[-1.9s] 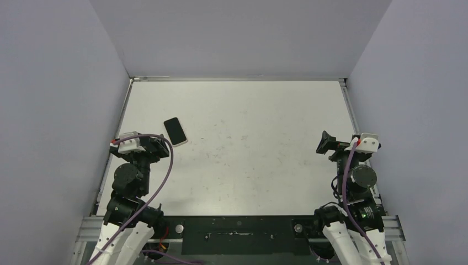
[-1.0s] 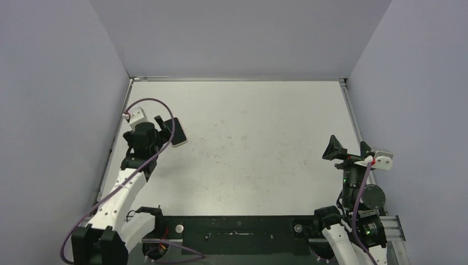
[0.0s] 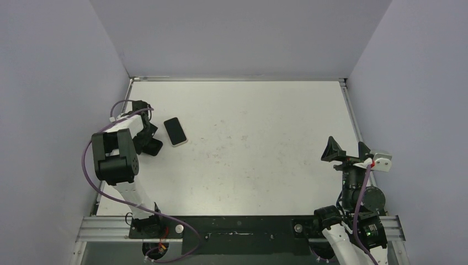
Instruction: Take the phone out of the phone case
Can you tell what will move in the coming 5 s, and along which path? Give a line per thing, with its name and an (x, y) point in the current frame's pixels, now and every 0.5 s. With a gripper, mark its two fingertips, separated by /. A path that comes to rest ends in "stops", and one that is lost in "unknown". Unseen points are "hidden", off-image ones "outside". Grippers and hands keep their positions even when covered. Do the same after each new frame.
black phone: (148, 145) (148, 145) (151, 148) (178, 151) (196, 154) (216, 160) (223, 155) (222, 151) (235, 145) (240, 137) (232, 145)
black phone case: (148, 145) (148, 145) (151, 148) (178, 151) (196, 154) (216, 160) (223, 155) (222, 151) (235, 145) (240, 137) (232, 145)
robot's left gripper: (139, 153)/(150, 138) (140, 150)/(148, 138) (143, 152)/(153, 141) (174, 154)/(185, 144) (191, 154)/(201, 145) (212, 162)/(222, 154) (218, 156)/(227, 148) (218, 153)/(226, 145) (203, 139)/(215, 135) (217, 140)/(224, 145) (225, 142)/(228, 147)
robot's right gripper: (332, 136)/(359, 141) (333, 136)/(359, 141) (331, 136)/(357, 141) (304, 137)/(327, 138) (277, 152)/(293, 151) (238, 167)/(252, 160) (225, 166)/(236, 161) (225, 158)/(226, 158) (238, 152)/(239, 152) (246, 146)/(246, 145) (238, 152)/(238, 152)

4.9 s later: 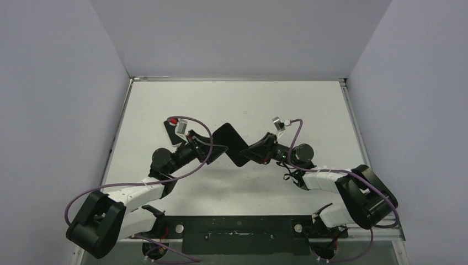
black phone: (233, 145) (231, 145) (229, 144) (218, 139) (217, 139) (216, 139) (216, 137) (218, 138) (216, 136) (214, 137) (214, 142)
black phone case: (233, 145) (231, 145) (229, 144) (218, 139) (217, 139) (216, 139) (216, 137) (218, 138) (216, 136) (214, 137) (214, 142)
robot's left gripper: (223, 141)/(227, 146) (227, 143)/(227, 143) (220, 139)/(220, 139) (212, 133)/(212, 133) (214, 135)/(214, 135) (213, 136)/(213, 135) (214, 132)/(213, 131) (215, 132)/(215, 132) (214, 132)/(215, 132) (215, 133)/(216, 134) (215, 138)/(216, 139)
robot's right gripper: (239, 152)/(239, 151) (234, 155)/(234, 154) (233, 157)/(233, 150) (230, 159)/(230, 152) (227, 155)/(227, 152) (225, 156)/(225, 154) (225, 156)/(225, 152) (225, 155)/(225, 155) (237, 155)/(242, 139) (229, 165)/(230, 146) (225, 166)/(224, 152)

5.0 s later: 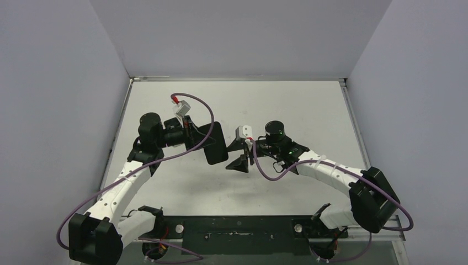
robot's right gripper: (225, 167)/(224, 152) (223, 163)/(222, 156) (223, 164)/(222, 160) (225, 166)/(223, 162) (225, 165)/(224, 162) (233, 164)/(231, 154) (226, 167)/(225, 154) (222, 166)/(221, 159) stops

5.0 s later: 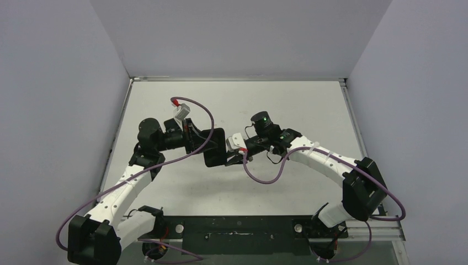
robot's left gripper: (218, 142)/(218, 143) (218, 142)/(218, 142) (217, 146)/(217, 146) (214, 141)/(214, 141) (212, 139)/(212, 139) (211, 141)/(211, 141) (211, 140)/(211, 140) stops
robot's right gripper: (223, 164)/(222, 161) (224, 159)/(224, 157) (228, 155)/(228, 146) (235, 158)/(238, 148) (234, 155)/(237, 146) (232, 156)/(234, 147) (229, 158)/(231, 150) (230, 159)/(233, 150) (228, 164)/(230, 154) stops

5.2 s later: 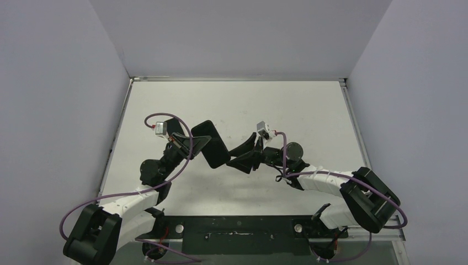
black phone: (211, 144) (211, 143) (213, 144) (214, 145) (215, 145) (216, 145) (218, 145) (221, 141) (224, 140) (231, 143) (239, 146)
black phone case: (211, 144) (211, 143) (213, 144) (214, 145) (215, 145) (216, 145) (218, 145) (221, 141) (224, 140) (231, 143) (239, 146)
robot's left gripper: (211, 136)/(211, 136) (210, 135)/(210, 135) (214, 137)/(214, 137) (216, 137)/(216, 138) (217, 137)/(217, 138) (217, 141)/(217, 141) (217, 137)/(217, 137) (220, 133)/(220, 133) (220, 134)/(223, 132) (217, 132)/(227, 132) (225, 140)/(238, 150)
robot's right gripper: (227, 161)/(227, 154) (229, 157)/(229, 152) (228, 160)/(229, 155) (228, 161)/(229, 156) (230, 160)/(230, 155) (229, 151)/(230, 147) (227, 149)/(227, 145) (228, 145)/(228, 145) (230, 144)/(230, 144) (237, 147)/(237, 147) (244, 150)/(245, 150)

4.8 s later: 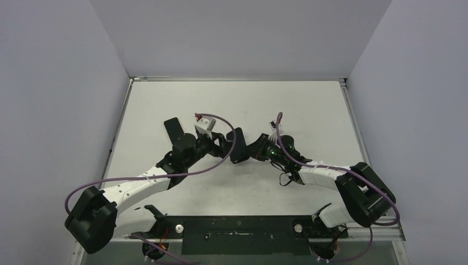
black phone: (238, 146) (241, 146) (238, 147) (236, 148) (235, 149) (233, 149) (228, 150) (223, 150) (221, 151) (223, 153) (224, 157)
black phone case: (238, 146) (241, 146) (238, 147) (236, 148) (236, 149) (238, 147) (251, 138) (265, 129) (272, 124) stops
robot's left gripper: (221, 135)/(234, 141) (228, 146)/(238, 160) (235, 148)/(243, 159) (237, 149)/(244, 158) (239, 151)/(241, 154) (233, 147)/(233, 148) (228, 148)/(228, 148) (222, 150)/(222, 151) (222, 150)/(222, 150) (223, 153)/(224, 154) (226, 157)/(226, 158)
robot's right gripper: (242, 149)/(243, 149) (246, 150)/(247, 150) (243, 153)/(244, 153) (242, 153)/(243, 153) (242, 152)/(243, 152) (242, 153)/(243, 153) (259, 140)/(260, 141) (279, 127)/(280, 128) (276, 127)/(281, 129) (282, 127)/(293, 132) (244, 142)/(255, 144)

